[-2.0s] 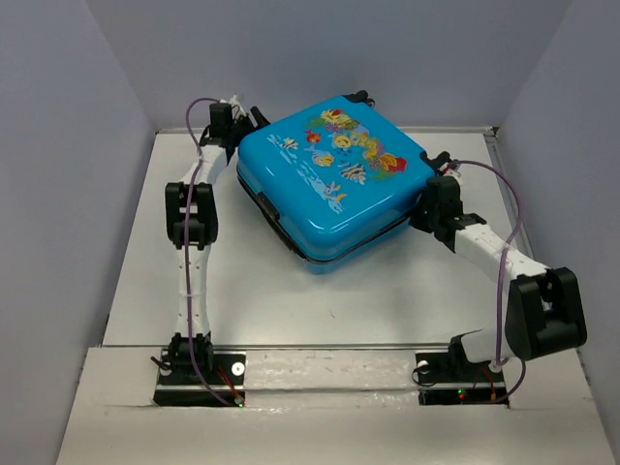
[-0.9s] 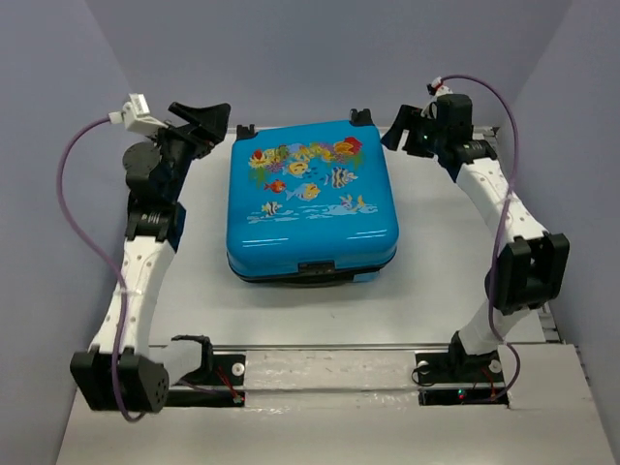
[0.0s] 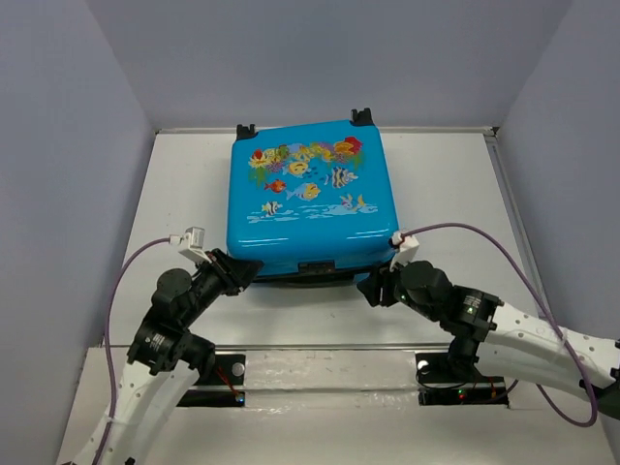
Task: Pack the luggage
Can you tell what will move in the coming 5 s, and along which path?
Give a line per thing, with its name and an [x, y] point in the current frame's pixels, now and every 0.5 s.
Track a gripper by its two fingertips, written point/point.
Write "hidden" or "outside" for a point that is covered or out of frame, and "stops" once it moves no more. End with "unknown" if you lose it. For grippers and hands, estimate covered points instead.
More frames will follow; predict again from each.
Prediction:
blue fish-print suitcase: [311, 201] [313, 200] [311, 197] [310, 197] [310, 197] [314, 190] [319, 186] [319, 187] [317, 188] [316, 187] [309, 178]
robot's left gripper: [257, 262]/[261, 261] [297, 285]/[301, 285] [291, 283]/[305, 281] [269, 289]/[284, 281] [269, 278]/[284, 269] [278, 266]/[287, 261] [286, 256]/[295, 251] [272, 256]/[294, 249] [242, 196]/[271, 185] [236, 182]/[259, 169] [244, 207]/[268, 195]
robot's right gripper: [357, 283]/[371, 278] [374, 270]/[388, 268] [368, 267]/[376, 265] [371, 266]/[372, 265] [372, 266]/[372, 266] [366, 268]/[367, 268] [313, 268]/[313, 268] [288, 295]/[315, 274] [353, 191]/[386, 189] [367, 173]/[396, 178] [348, 142]/[372, 144]

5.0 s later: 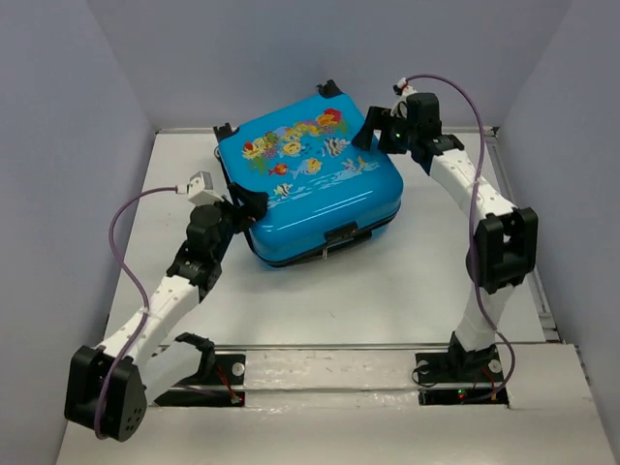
blue fish-print suitcase: [309, 178] [307, 183] [302, 186] stops
robot's left gripper: [244, 207]/[268, 195] [260, 225]/[287, 215] [193, 156]/[218, 137] [199, 172]/[213, 150] [208, 165]/[216, 147] [206, 152]/[209, 138] [195, 123]/[202, 109] [195, 160]/[202, 146] [198, 157]/[205, 144] [172, 165]/[186, 145] [243, 256]/[245, 254]
robot's right gripper: [348, 142]/[372, 144] [336, 124]/[359, 127] [330, 130]/[352, 118] [318, 249]/[336, 230] [316, 265]/[333, 244] [330, 275]/[349, 256] [338, 277]/[360, 264] [345, 265]/[358, 259] [346, 252]/[358, 246] [340, 252]/[348, 247] [340, 250]/[343, 248]

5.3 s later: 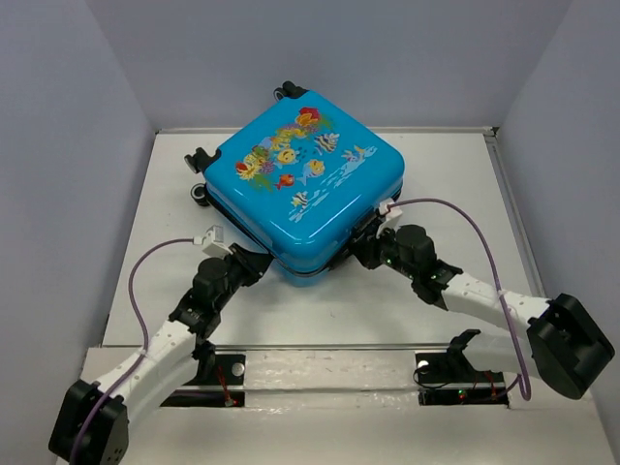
blue fish-print suitcase: [301, 184] [310, 180] [319, 177] [327, 173] [327, 173] [329, 174] [325, 180] [315, 188] [302, 183] [299, 176] [302, 175]
robot's left gripper: [269, 257]/[272, 255] [291, 252]/[293, 251] [297, 250]/[310, 246] [221, 193]/[242, 180] [221, 162]/[237, 143] [232, 155]/[243, 136] [237, 152]/[242, 138] [216, 190]/[220, 175] [222, 222]/[228, 209] [234, 222]/[243, 211] [235, 219]/[246, 208]
robot's right gripper: [345, 248]/[348, 246] [316, 284]/[318, 282] [313, 265]/[314, 264] [306, 265]/[307, 265] [307, 267]/[308, 266] [309, 271]/[312, 270] [322, 289]/[351, 277] [373, 206]/[402, 213] [346, 153]/[371, 156] [354, 174]/[368, 166] [373, 250]/[382, 248]

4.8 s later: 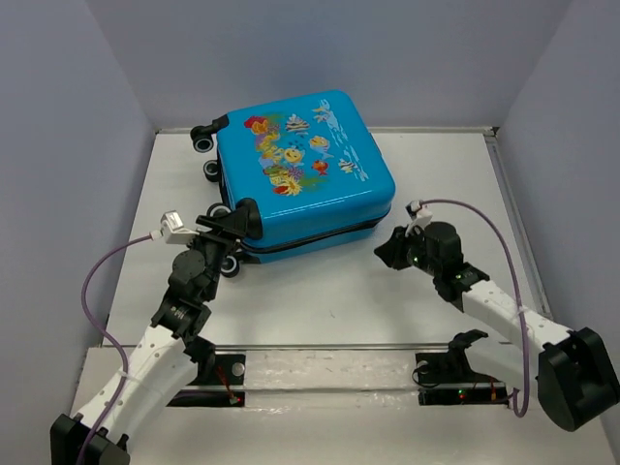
blue fish-print suitcase: [301, 175] [303, 175] [303, 175] [302, 174] [309, 171] [329, 173] [331, 175] [348, 177] [358, 178] stops
robot's left gripper: [235, 219]/[246, 208] [237, 220]/[248, 208] [238, 220]/[249, 209] [239, 222]/[250, 210] [246, 213]/[258, 202] [272, 224]/[286, 216] [295, 247]/[309, 243] [353, 249]/[371, 254] [212, 171]/[242, 164] [228, 166]/[258, 169] [254, 163]/[264, 168]
robot's right gripper: [372, 249]/[376, 248] [364, 234]/[376, 231] [370, 222]/[381, 219] [371, 218]/[372, 218] [313, 244]/[314, 244] [291, 256]/[292, 256] [298, 275]/[298, 274] [354, 270]/[354, 270] [348, 277]/[349, 277] stops

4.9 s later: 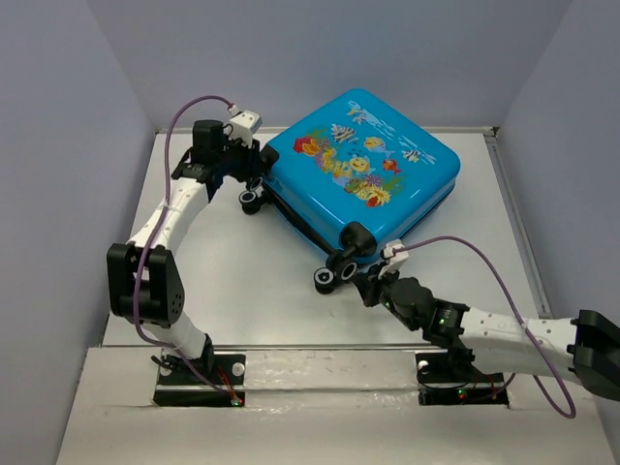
blue fish-print suitcase: [360, 179] [364, 171] [346, 168] [340, 164] [372, 162] [373, 162] [373, 162] [373, 162] [373, 162] [366, 169] [365, 170]
robot's left gripper: [254, 164]/[263, 167] [265, 170]/[278, 174] [265, 196]/[276, 195] [266, 198]/[275, 193] [322, 224]/[322, 224] [303, 232]/[322, 233] [346, 246]/[372, 250] [365, 229]/[392, 226] [371, 230]/[390, 225] [264, 183]/[264, 183] [304, 234]/[326, 236]
robot's right gripper: [349, 278]/[349, 278] [374, 258]/[375, 258] [384, 242]/[385, 242] [379, 236]/[379, 236] [274, 262]/[275, 262] [352, 251]/[354, 251] [365, 264]/[389, 260] [387, 260]/[415, 259] [388, 263]/[414, 261] [367, 265]/[384, 262] [361, 255]/[381, 251]

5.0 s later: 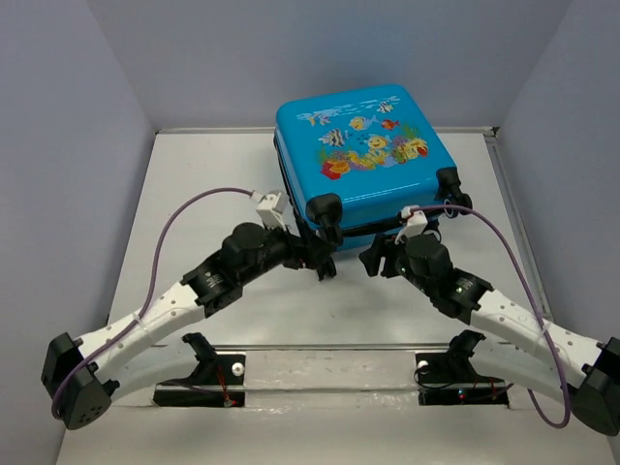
blue fish-print suitcase: [365, 170] [365, 170] [366, 170] [357, 171] [349, 172] [347, 172] [347, 172] [346, 169] [340, 167] [336, 164] [341, 160]
robot's left gripper: [310, 240]/[333, 243] [325, 236]/[352, 239] [330, 232]/[350, 231] [333, 227]/[351, 223] [281, 211]/[291, 207] [274, 213]/[284, 209] [276, 214]/[285, 211] [278, 214]/[287, 211] [279, 214]/[288, 211] [278, 216]/[286, 212] [299, 216]/[307, 212]
robot's right gripper: [360, 253]/[380, 249] [361, 250]/[380, 245] [360, 256]/[384, 250] [357, 259]/[383, 252] [342, 266]/[363, 259] [367, 260]/[374, 259] [411, 244]/[423, 248] [405, 232]/[414, 233] [398, 222]/[409, 221] [397, 218]/[397, 218] [292, 255]/[292, 255]

